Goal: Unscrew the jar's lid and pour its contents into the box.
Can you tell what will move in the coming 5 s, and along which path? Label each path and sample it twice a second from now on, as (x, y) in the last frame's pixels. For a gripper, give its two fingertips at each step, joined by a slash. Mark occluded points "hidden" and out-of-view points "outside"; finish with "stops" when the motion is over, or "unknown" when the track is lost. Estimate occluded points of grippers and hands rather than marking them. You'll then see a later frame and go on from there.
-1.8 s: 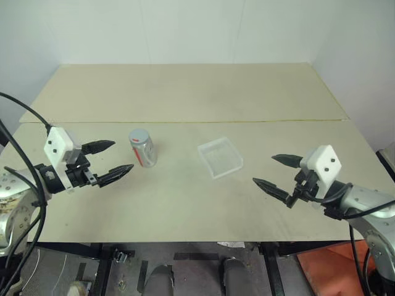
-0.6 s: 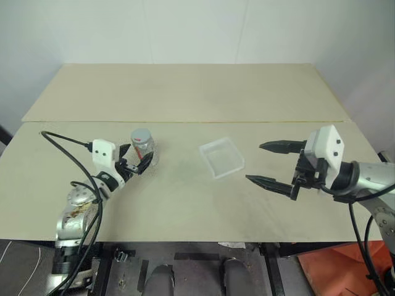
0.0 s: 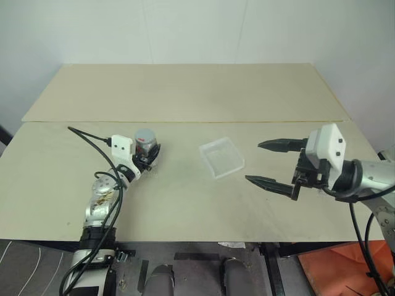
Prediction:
silver jar with red stripe: (147, 150) (163, 141) (178, 138) (189, 143) (192, 144) (190, 163) (179, 155) (181, 150) (181, 148) (177, 146) (180, 144)
gray lid with red mark: (144, 136) (159, 124) (175, 120) (188, 126) (191, 127) (190, 147) (176, 136) (178, 132) (178, 131) (175, 128) (177, 127)
left gripper: (144, 138)/(160, 144) (167, 130)/(179, 141) (188, 128)/(196, 143) (200, 133)/(205, 151) (203, 134)/(207, 152) (204, 155)/(205, 175) (195, 146)/(195, 165) (194, 140)/(196, 158) (193, 139)/(196, 156) (190, 137)/(193, 154) (193, 136)/(196, 153)
right gripper: (257, 145)/(244, 176) (239, 125)/(224, 156) (215, 112)/(200, 142) (193, 111)/(178, 137) (186, 114)/(174, 134) (175, 137)/(182, 163) (192, 125)/(195, 158) (188, 112)/(178, 143) (184, 112)/(171, 141) (190, 112)/(177, 139) (198, 102)/(184, 132)

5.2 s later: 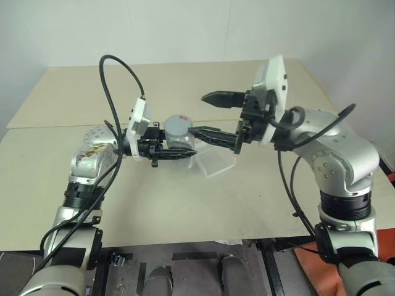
right gripper: (201, 98)/(187, 129) (192, 102)/(179, 133) (195, 105)/(181, 135) (201, 107)/(186, 134) (186, 112)/(172, 145) (175, 107)/(161, 137) (181, 109)/(167, 139) (192, 113)/(178, 142) (202, 112)/(188, 141) (188, 111)/(176, 144) (177, 111)/(163, 142)

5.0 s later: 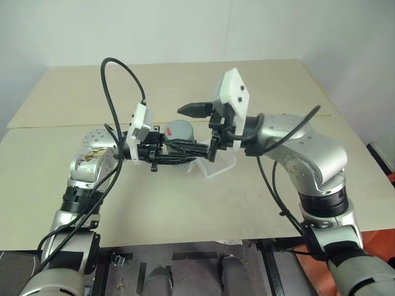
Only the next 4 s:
silver jar with red stripe: (181, 148) (181, 148) (182, 141) (183, 131) (197, 117) (225, 129) (230, 117) (184, 106) (165, 127)
gray lid with red mark: (178, 131) (178, 131) (215, 144) (260, 159) (259, 166) (265, 168) (265, 168) (263, 167) (258, 166)
left gripper: (194, 140)/(197, 158) (193, 140)/(196, 158) (192, 133)/(198, 148) (190, 123)/(199, 136) (201, 104)/(201, 120) (236, 128)/(240, 131) (242, 116)/(246, 118) (183, 100)/(197, 109) (160, 119)/(176, 125)
right gripper: (177, 111)/(163, 142) (172, 118)/(162, 141) (211, 133)/(201, 147) (260, 152)/(249, 157) (262, 137)/(242, 151) (256, 139)/(238, 157) (251, 139)/(235, 157) (258, 136)/(241, 158) (268, 133)/(251, 155)

